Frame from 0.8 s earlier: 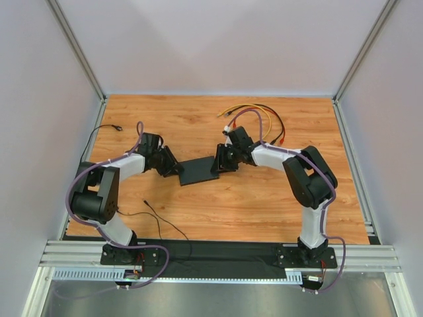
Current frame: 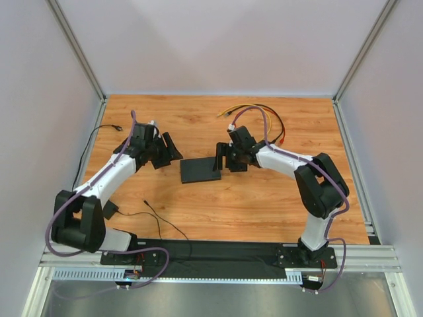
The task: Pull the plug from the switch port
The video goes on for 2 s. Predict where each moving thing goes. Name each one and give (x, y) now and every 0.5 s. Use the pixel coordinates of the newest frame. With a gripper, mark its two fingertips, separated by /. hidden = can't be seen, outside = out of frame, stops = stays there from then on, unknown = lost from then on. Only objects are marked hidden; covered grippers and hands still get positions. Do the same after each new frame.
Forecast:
robot's left gripper: (171, 162)/(182, 157) (163, 166)/(176, 162) (170, 182)/(181, 178) (181, 200)/(187, 196) (178, 193)/(182, 194)
robot's right gripper: (214, 170)/(230, 171) (227, 175)/(247, 176) (235, 178)/(255, 181) (257, 180)/(268, 187) (264, 181)/(272, 190)

